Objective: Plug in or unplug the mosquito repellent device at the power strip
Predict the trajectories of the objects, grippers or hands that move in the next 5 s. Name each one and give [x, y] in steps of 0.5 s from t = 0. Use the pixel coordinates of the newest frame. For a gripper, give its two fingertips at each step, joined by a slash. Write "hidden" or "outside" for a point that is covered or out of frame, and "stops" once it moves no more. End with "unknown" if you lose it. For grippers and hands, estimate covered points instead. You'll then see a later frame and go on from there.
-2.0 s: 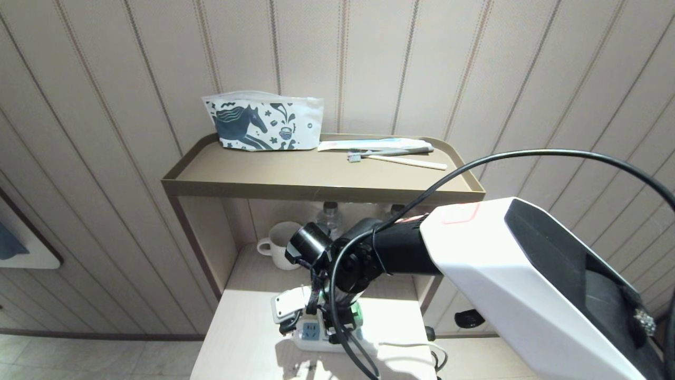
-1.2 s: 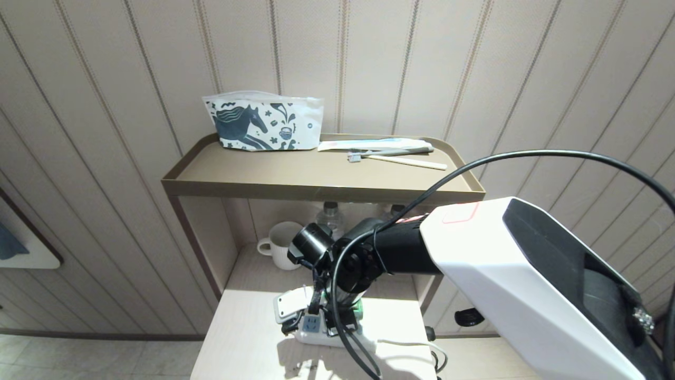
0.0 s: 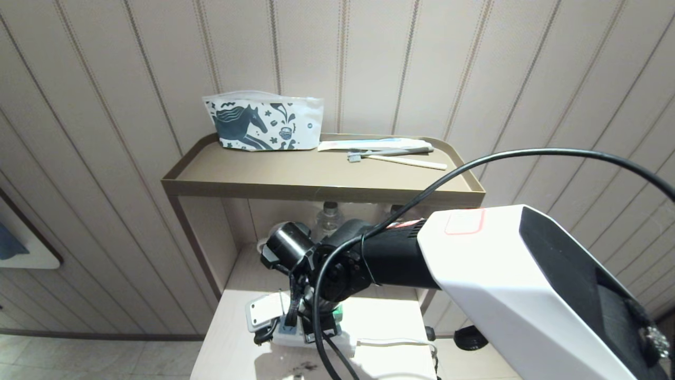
white power strip with blue sockets: [314, 337] [311, 338] [310, 336] [312, 331] [314, 328] [311, 324] [308, 326] [307, 330] [307, 328] [308, 319] [308, 310]
robot's left gripper: outside outside [148, 342]/[149, 342] [222, 324]/[223, 325] [254, 326]/[255, 326] [266, 324]/[267, 324] [287, 324]/[288, 324] [286, 333]/[287, 334] [278, 349]/[279, 349] [276, 347]/[277, 347] [275, 339]/[276, 340]
robot's right gripper: [307, 330]/[300, 298] [303, 334]/[295, 301] [304, 331]/[297, 298] [306, 327]/[300, 295] [308, 321]/[303, 290] [301, 318]/[296, 286] [300, 319]/[296, 287] [300, 318]/[296, 286] [297, 313]/[293, 282] [298, 312]/[294, 281] [295, 306]/[292, 274]

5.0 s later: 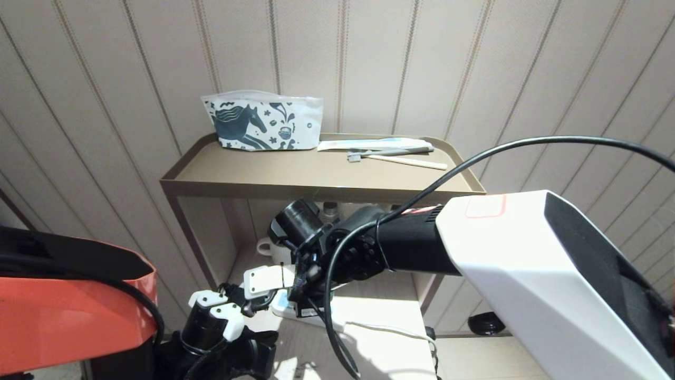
green and white mosquito repellent device: hidden hidden hidden hidden hidden hidden hidden [319, 255] [318, 269] [316, 293] [322, 299]
robot's left gripper: [275, 339]/[276, 340] [250, 356]/[251, 357] [237, 335]/[238, 336] [197, 321]/[198, 321] [72, 338]/[73, 338] outside outside outside stops
robot's right gripper: [295, 306]/[292, 274] [304, 330]/[299, 296] [309, 342]/[303, 304] [306, 344]/[300, 304] [301, 326]/[296, 286] [302, 300]/[300, 260] [302, 285]/[301, 246] [294, 262]/[300, 225] [295, 272]/[305, 233] [291, 303]/[313, 264] [297, 289]/[330, 264]

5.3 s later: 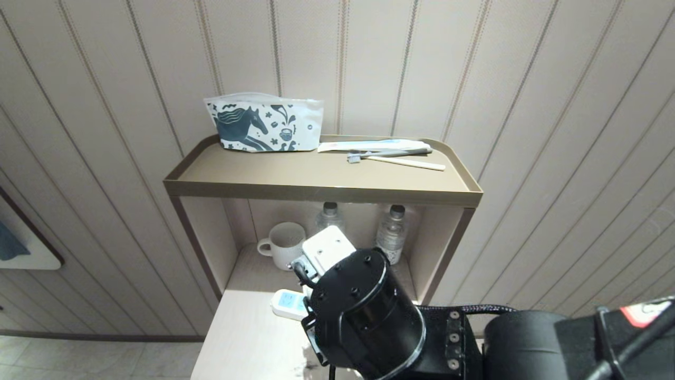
green and white mosquito repellent device: [325, 302] [330, 289] [338, 285] [340, 288] [340, 290] [340, 290] [341, 285] [346, 274] [360, 254] [382, 235] [392, 238]
white power strip with blue sockets: [308, 309] [308, 309] [308, 309] [308, 309] [308, 307] [308, 301] [306, 285] [304, 262] [302, 240] [302, 227] [302, 227]
robot's right gripper: [308, 300]/[342, 278] [310, 285]/[347, 265] [317, 285]/[354, 264] [320, 282]/[357, 263] [318, 285]/[355, 266] [318, 284]/[354, 265] [319, 281]/[357, 263] [325, 270]/[363, 252] [335, 251]/[376, 235] [361, 218]/[405, 209] [375, 229]/[419, 223]

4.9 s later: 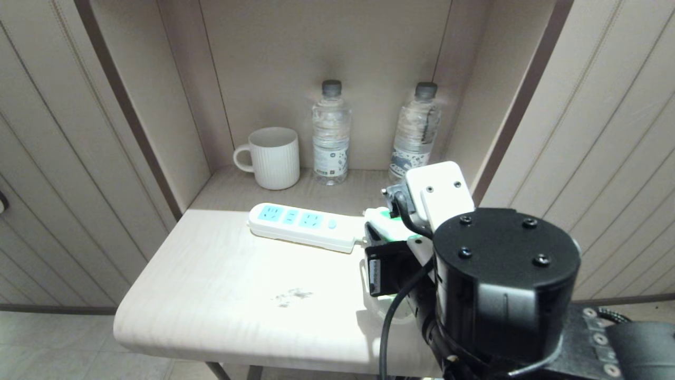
green and white mosquito repellent device: [390, 236] [396, 242] [395, 249] [394, 249] stops
robot's right gripper: [370, 226]/[415, 219] [376, 230]/[421, 225] [372, 241]/[416, 236] [370, 242]/[414, 237] [366, 252]/[410, 247] [363, 252]/[412, 247] [358, 247]/[426, 240] [353, 254]/[435, 240] [367, 250]/[458, 234] [414, 235]/[513, 219] [514, 200]/[592, 189]

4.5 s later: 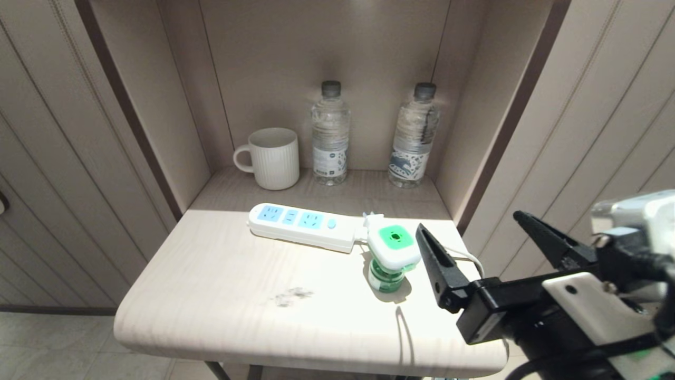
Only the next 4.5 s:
robot's right gripper: [418, 233]/[518, 216] [525, 198]/[598, 187] outside outside outside outside outside outside outside outside

